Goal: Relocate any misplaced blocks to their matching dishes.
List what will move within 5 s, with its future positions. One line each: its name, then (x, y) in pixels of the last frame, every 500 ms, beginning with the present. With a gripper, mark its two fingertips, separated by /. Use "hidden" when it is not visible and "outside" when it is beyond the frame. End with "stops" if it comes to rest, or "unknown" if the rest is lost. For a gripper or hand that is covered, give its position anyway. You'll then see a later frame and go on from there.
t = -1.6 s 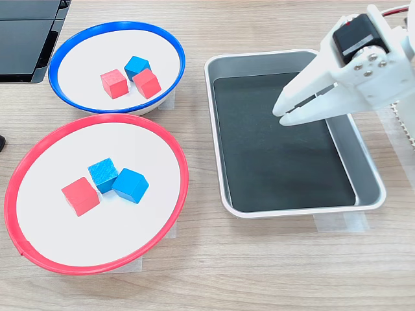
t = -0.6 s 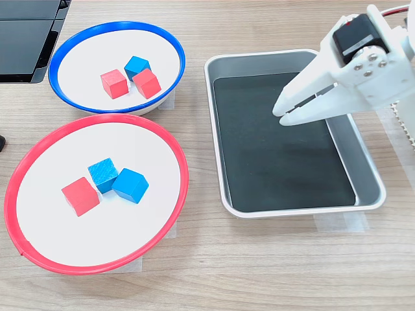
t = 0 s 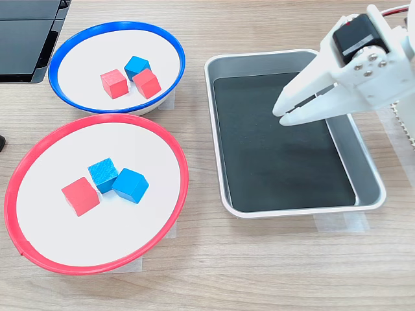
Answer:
gripper: (283, 114)/(283, 114) (283, 114)/(283, 114) (283, 114)/(283, 114) (283, 114)/(283, 114) (285, 120)/(285, 119) (278, 99)/(278, 98) (253, 89)/(253, 89) (174, 78)/(173, 76) (148, 78)/(142, 68) (151, 79)/(142, 68) (158, 90)/(149, 79)

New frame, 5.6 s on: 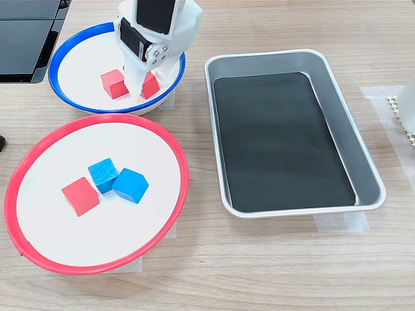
red cube: (147, 85) (139, 82) (131, 78) (115, 159) (107, 220) (103, 218) (101, 213) stops
gripper: (156, 102)/(149, 94) (156, 101)/(154, 100) (142, 96)/(142, 96) (131, 170)/(130, 169) (128, 227)/(127, 226) (138, 233)/(123, 221) (169, 189)/(152, 177) (155, 190)/(139, 177) (159, 193)/(144, 182) (157, 197)/(142, 187) (152, 197)/(143, 190)

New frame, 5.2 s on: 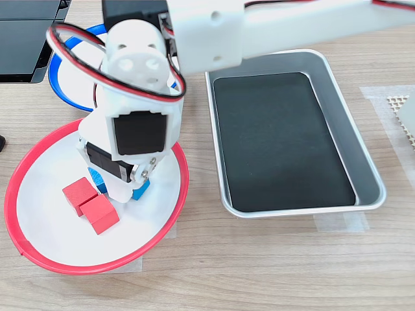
blue cube: (132, 183) (129, 170) (129, 143) (132, 106) (136, 79) (140, 90) (134, 89) (129, 89) stops
gripper: (152, 196)/(147, 193) (149, 195)/(148, 194) (133, 125)/(132, 125) (135, 81)/(135, 80) (150, 99)/(149, 99) (154, 108)/(146, 101) (144, 107)/(134, 99) (122, 89)/(112, 80) (116, 81)/(106, 72) (116, 82)/(103, 72) (119, 87)/(107, 76)

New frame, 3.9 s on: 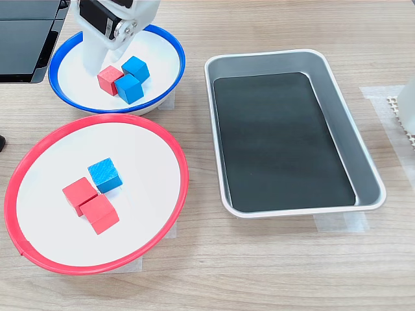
red cube: (111, 80) (111, 80) (111, 80) (111, 81) (111, 82) (111, 83) (103, 81) (103, 108) (125, 171) (137, 196) (130, 207)
blue cube: (136, 70) (136, 70) (136, 70) (136, 70) (137, 71) (141, 74) (143, 75) (143, 75) hidden hidden hidden
gripper: (117, 82)/(106, 73) (115, 82)/(102, 72) (118, 85)/(105, 75) (117, 93)/(105, 83) (118, 96)/(108, 88) (123, 99)/(119, 97) (115, 97)/(114, 96) (122, 130)/(121, 129) (142, 180)/(141, 180) (163, 207)/(160, 206) (151, 209)/(133, 204)

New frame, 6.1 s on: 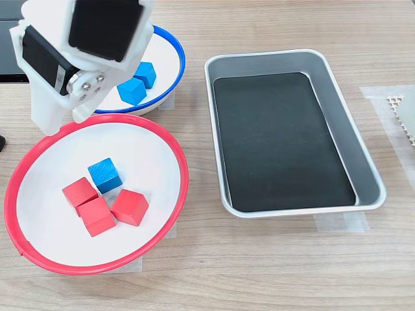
red cube: (97, 216) (97, 216) (97, 216) (97, 216) (97, 216) (98, 219) (100, 224) (102, 228) stops
blue cube: (105, 176) (105, 176) (105, 176) (105, 176) (105, 176) (106, 176) (106, 176) (106, 176) (105, 174) (104, 172) (94, 89)
red cube: (80, 196) (80, 196) (80, 196) (80, 196) (80, 196) (84, 199) (88, 204) (89, 208) stops
gripper: (83, 143)/(76, 135) (118, 157)/(110, 145) (110, 154)/(102, 140) (111, 155)/(102, 138) (116, 171)/(108, 156) (118, 176)/(109, 161) (123, 186)/(114, 171) (124, 191)/(117, 181) (126, 191)/(125, 190) (119, 185)/(118, 184) (109, 112)/(108, 111)

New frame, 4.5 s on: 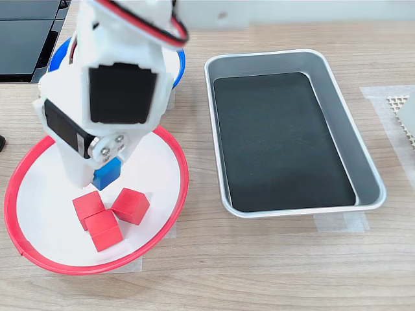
blue cube: (104, 172) (94, 89) (97, 35) (119, 67) (120, 74) (121, 79) stops
gripper: (119, 185)/(118, 184) (109, 112)/(108, 111) (109, 61)/(108, 60) (128, 85)/(128, 85) (133, 92)/(128, 87) (131, 84)/(123, 77) (140, 68)/(140, 67) (201, 84)/(201, 84) (251, 62)/(251, 62) (276, 90)/(276, 90) (279, 100)/(279, 100)

